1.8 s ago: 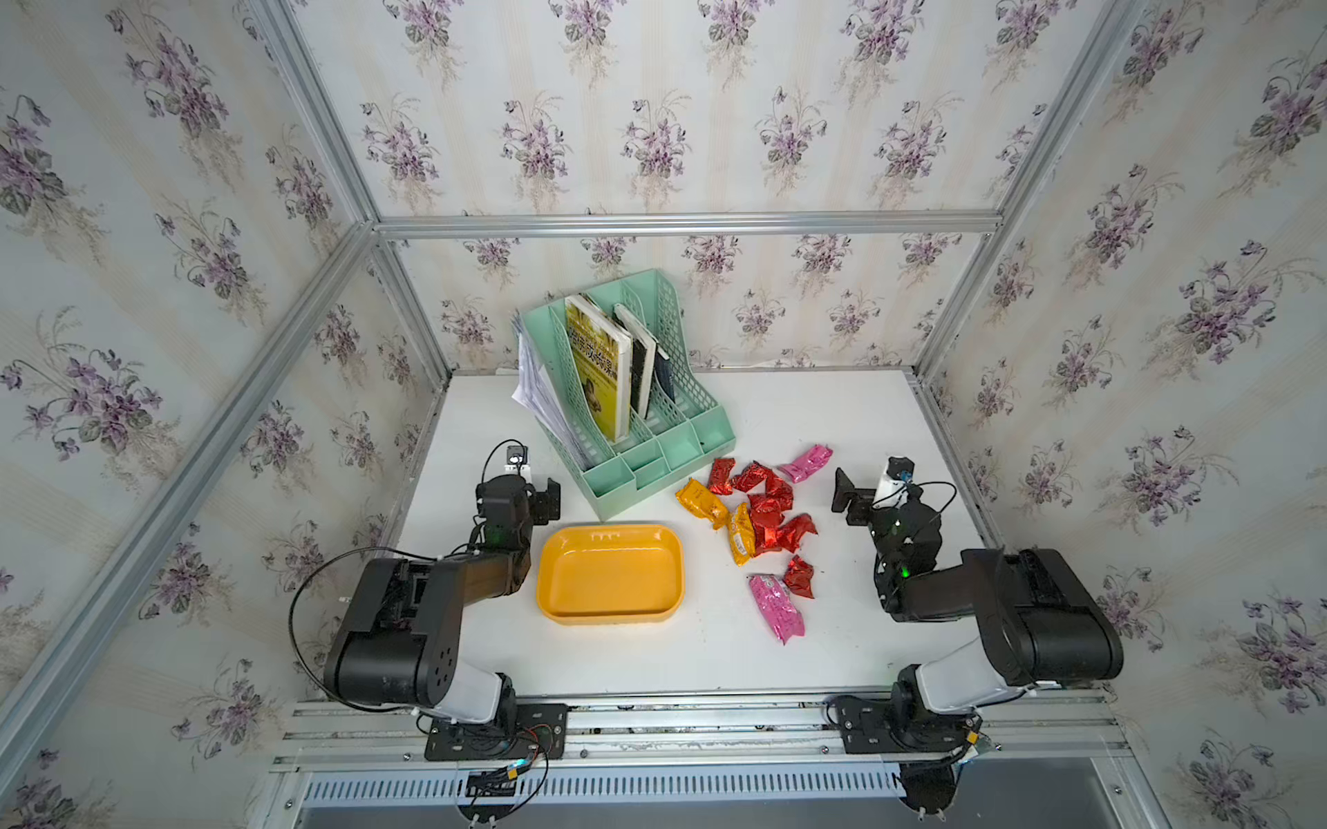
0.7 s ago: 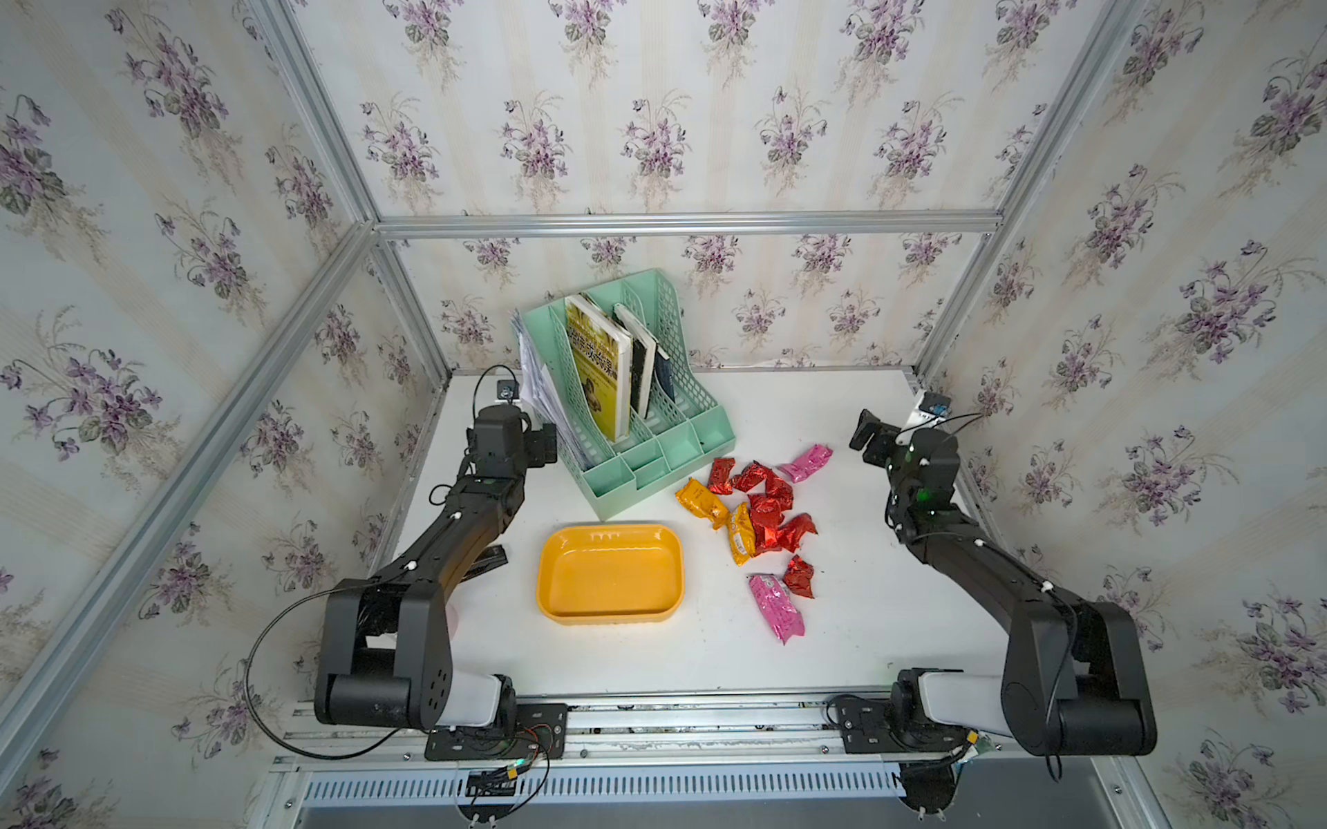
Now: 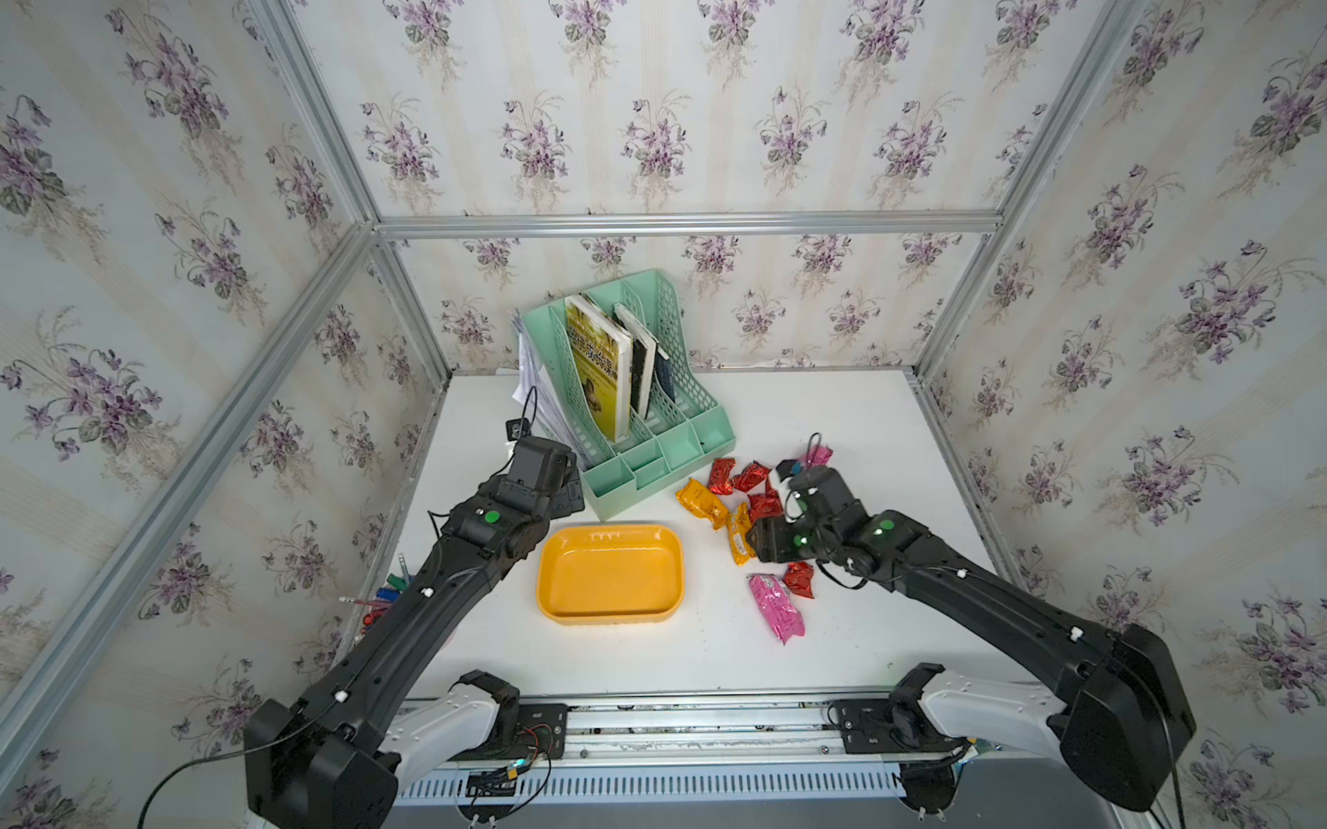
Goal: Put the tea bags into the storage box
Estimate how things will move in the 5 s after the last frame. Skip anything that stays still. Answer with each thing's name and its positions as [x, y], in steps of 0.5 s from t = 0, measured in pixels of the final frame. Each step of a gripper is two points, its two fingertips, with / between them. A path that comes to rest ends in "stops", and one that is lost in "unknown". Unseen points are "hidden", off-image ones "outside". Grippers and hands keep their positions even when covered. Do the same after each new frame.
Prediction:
pink tea bag: [775, 605] [775, 605] [777, 607] [727, 580] [672, 565] [648, 566] stops
robot's left gripper: [507, 490]/[565, 479] [513, 527]/[568, 509] [510, 547]/[564, 526] [509, 549]/[564, 529] [513, 575]/[567, 554] [504, 598]/[557, 574] [514, 600]/[568, 579] [532, 572]/[585, 554] [533, 576]/[580, 547] stops
robot's right gripper: [747, 538]/[781, 534] [754, 584]/[791, 577] [759, 600]/[787, 596] [734, 565]/[752, 566] [652, 546]/[667, 548] [637, 549]/[657, 552] [657, 532]/[689, 540] [746, 519]/[776, 527] [738, 520]/[768, 521] [736, 520]/[767, 521] [747, 538]/[779, 542]

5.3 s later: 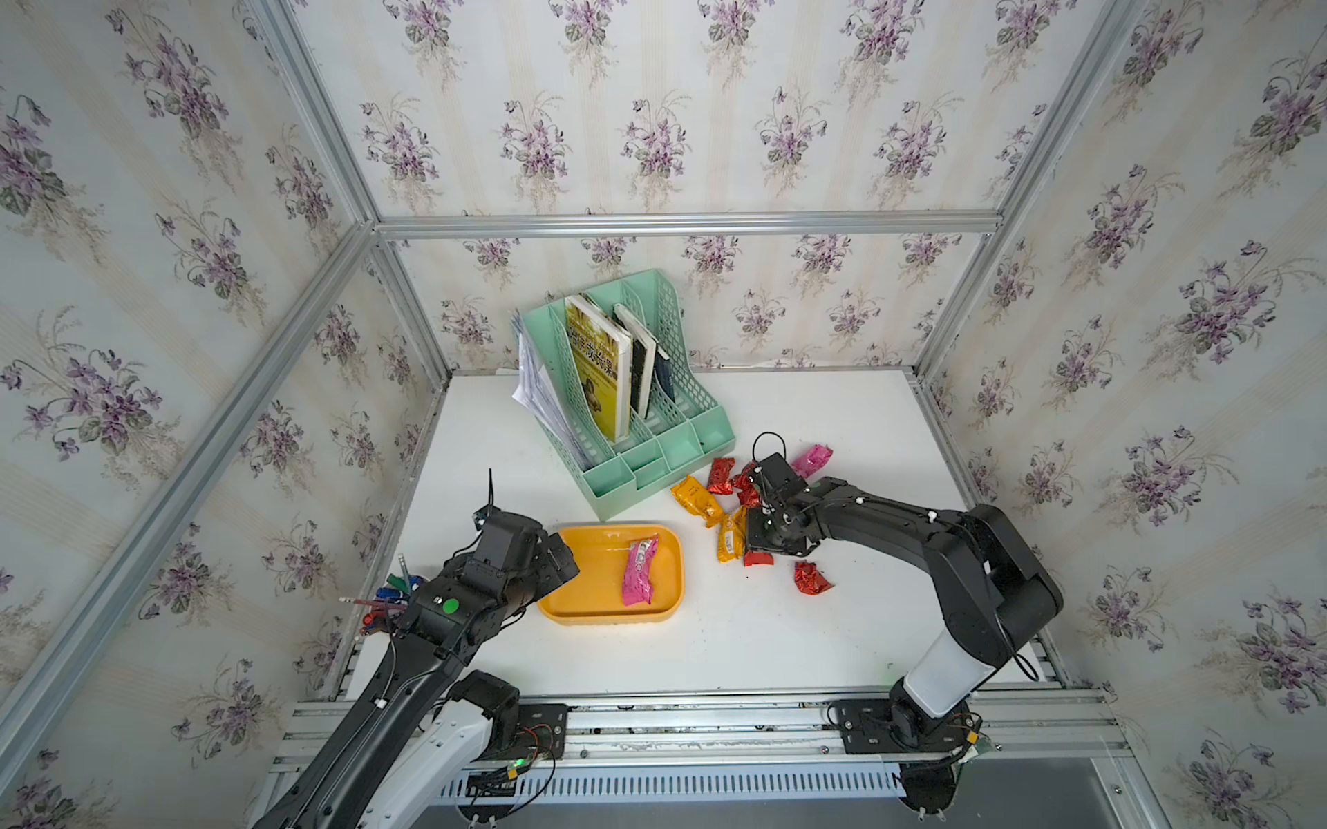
red tea bag: [759, 543] [739, 546] [678, 564] hidden [668, 564] stops
yellow tea bag: [730, 533] [736, 535] hidden hidden [736, 535] [737, 535] [737, 533] [721, 534] [634, 569] [615, 576] [612, 578]
robot's right gripper: [748, 541]/[767, 543] [750, 534]/[765, 536] [645, 561]/[659, 561] [656, 566]/[684, 568] [715, 509]/[747, 519] [729, 519]/[769, 526] [729, 527]/[747, 530] [713, 522]/[728, 524] [609, 562]/[624, 560] [606, 565]/[630, 562] [662, 504]/[688, 504]

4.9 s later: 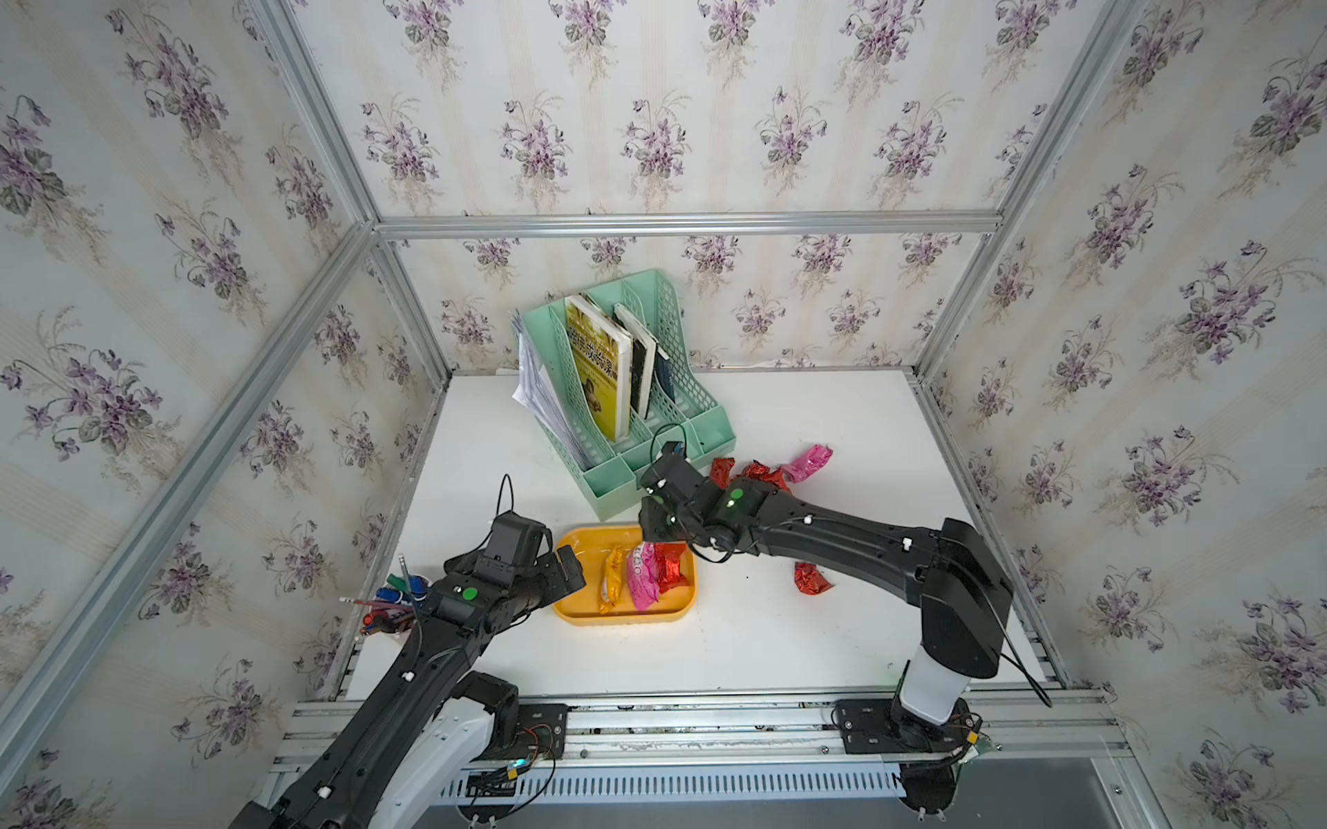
pink tea bag: [643, 574] [643, 574] [643, 574] [643, 574] [643, 574] [643, 574] [644, 575] [666, 564] stops
red tea bag: [672, 566] [672, 566] [672, 566] [672, 566] [672, 566] [672, 566] hidden [701, 558] stops
yellow tea bag: [612, 578] [612, 578] [612, 578] [612, 578] [612, 578] [612, 578] [615, 578] [639, 565] stops
yellow tea bag: hidden [690, 502] [695, 502] [695, 500] [697, 478] [673, 552] hidden [682, 539] stops
orange storage box: [622, 574] [622, 574] [622, 574] [622, 574] [622, 574] [622, 574] [626, 572] [651, 560] stops
robot's right gripper: [641, 518]/[667, 517] [683, 494]/[712, 487] [681, 506]/[708, 486] [682, 513]/[704, 496] [685, 484]/[701, 478] [655, 550]/[674, 551] [651, 552]/[672, 558] [671, 532]/[700, 534] [702, 483]/[741, 491] [734, 447]/[764, 459] [717, 465]/[736, 473]

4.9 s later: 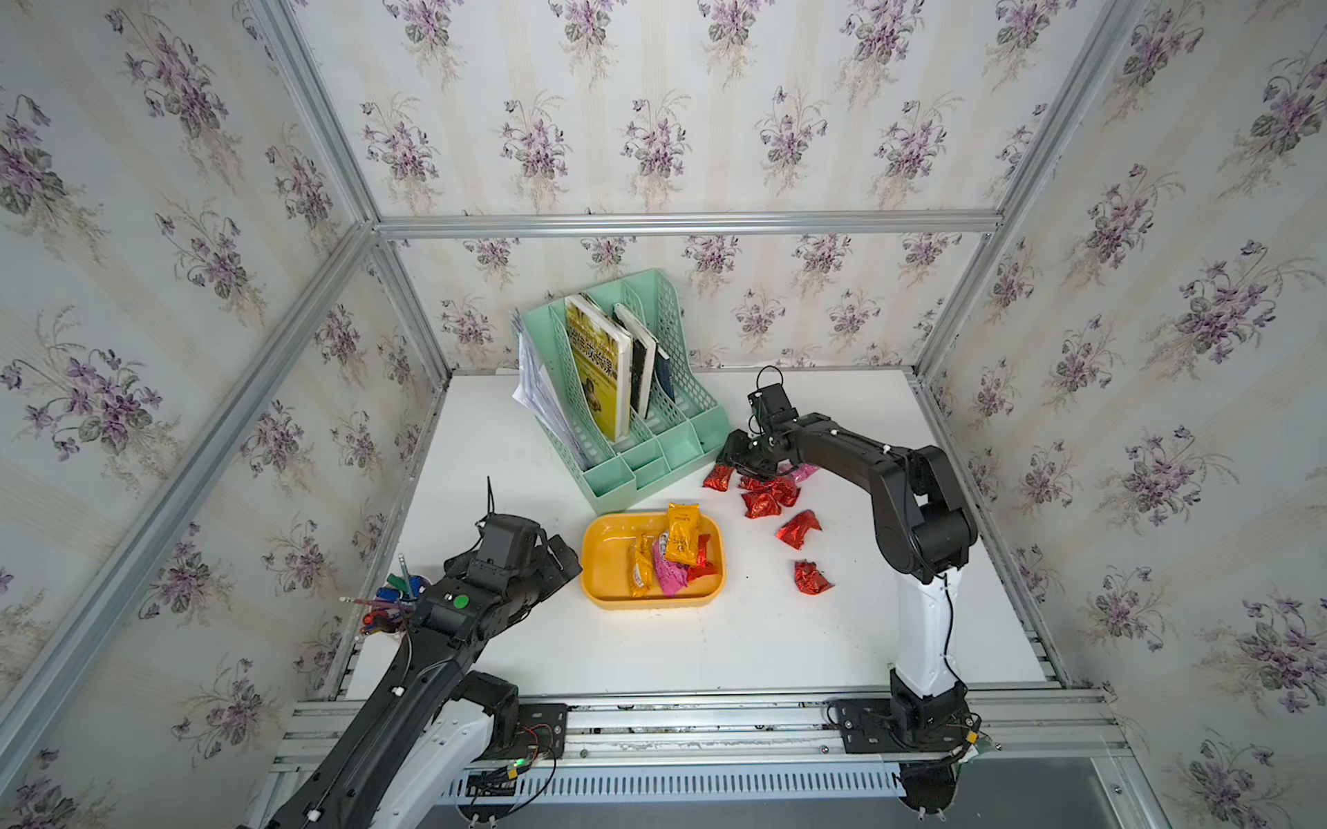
red tea bag: [719, 473] [719, 473] [703, 479] [608, 549] stops
red tea bag: [755, 479] [761, 477] hidden [763, 473] [763, 473] hidden [763, 473] [761, 478] [757, 479] [730, 477] [639, 551]
robot's left gripper: [530, 590]/[574, 555] [524, 599]/[568, 562] [528, 585]/[576, 555] [530, 590]/[576, 560] [530, 601]/[577, 574] [541, 575]/[588, 553] [549, 557]/[594, 533] [539, 569]/[583, 539] [537, 570]/[581, 539] [541, 569]/[586, 541] [543, 581]/[590, 557]
robot's right gripper: [717, 461]/[738, 470] [722, 468]/[730, 472] [702, 472]/[710, 475] [604, 539]/[613, 539] [596, 545]/[617, 544] [684, 490]/[713, 497] [756, 455]/[785, 466] [752, 464]/[779, 472] [757, 464]/[766, 466] [728, 459]/[737, 460] [634, 529]/[644, 526]

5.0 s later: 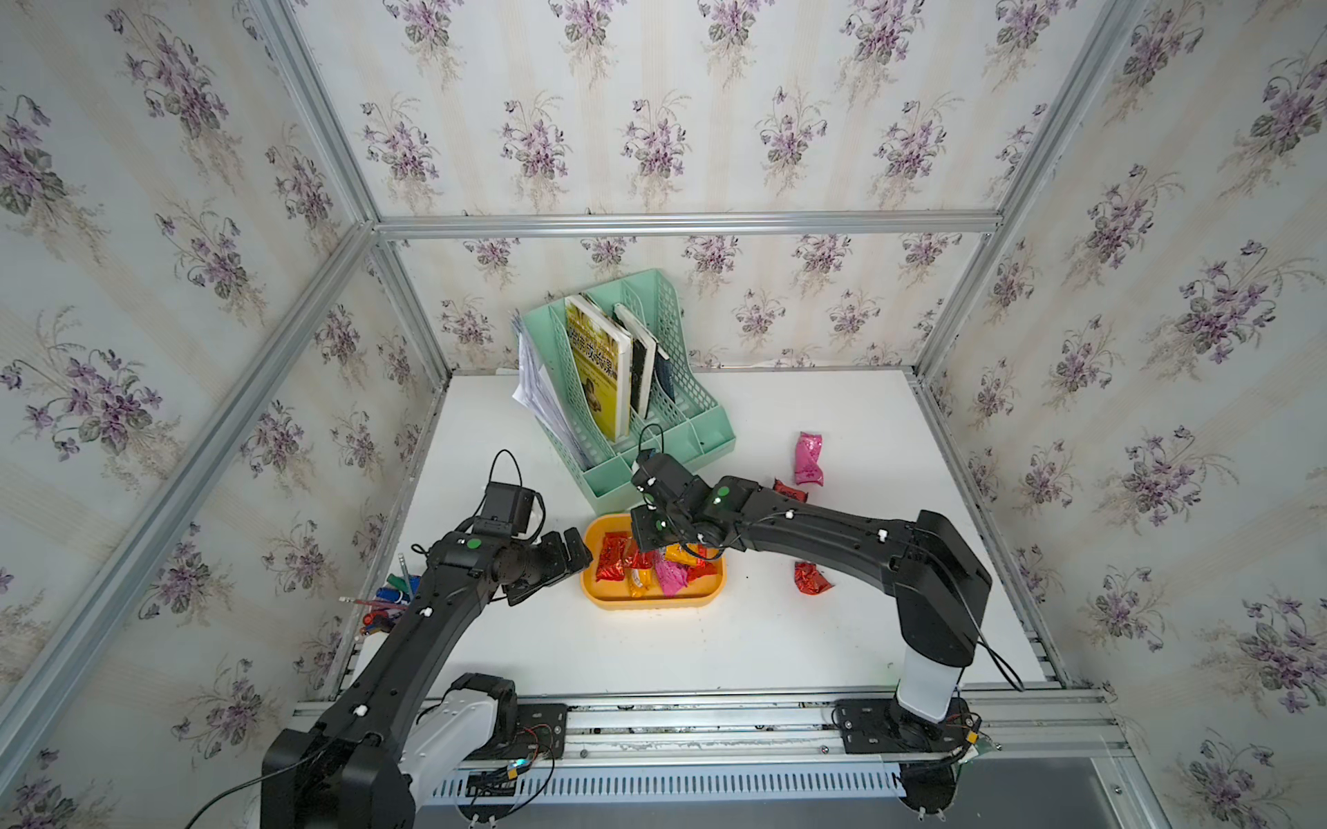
red tea bag: [639, 551] [615, 575] stops
pink tea bag: [809, 458] [809, 458] hidden [809, 458] [809, 458] [809, 458] [756, 482] [705, 520] [696, 534] [701, 544] [703, 554]
robot's right gripper: [634, 529]/[644, 526] [602, 532]/[633, 522] [727, 479]/[759, 488] [819, 460]/[855, 481] [799, 443]/[834, 456] [804, 452]/[815, 457] [778, 454]/[789, 457] [691, 511]/[704, 511] [680, 530]/[694, 530] [698, 533]/[713, 533] [684, 533]/[720, 532]

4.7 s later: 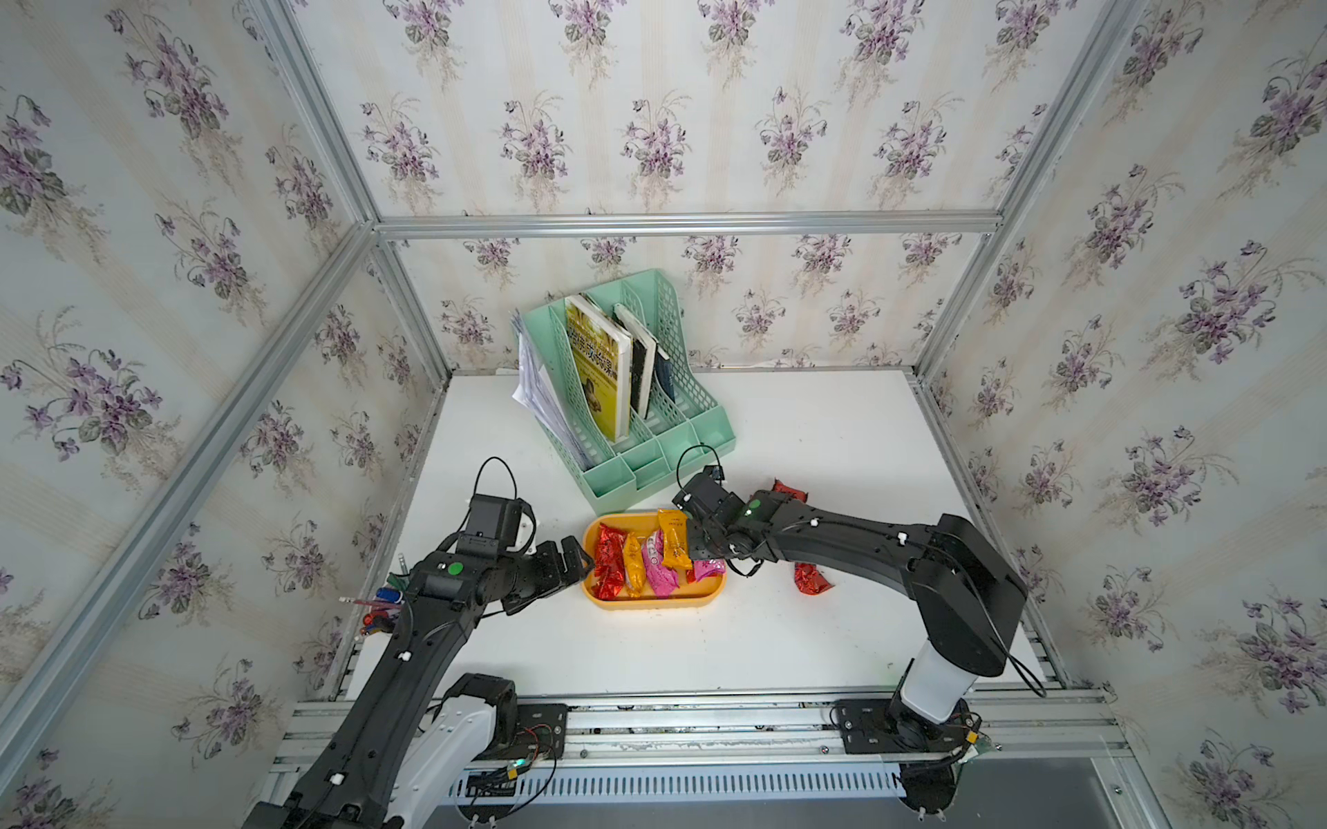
red tea bag: [811, 578] [811, 578] [811, 578] [809, 577] [804, 574] hidden hidden hidden [657, 575] stops
robot's right gripper: [696, 540]/[713, 539] [693, 510]/[733, 512] [777, 533]/[816, 542] [784, 573]/[828, 583] [786, 575]/[808, 582] [780, 568]/[792, 573] [686, 552]/[698, 554] [669, 579]/[683, 579] [665, 556]/[701, 556] [787, 519]/[820, 540] [803, 509]/[830, 526]

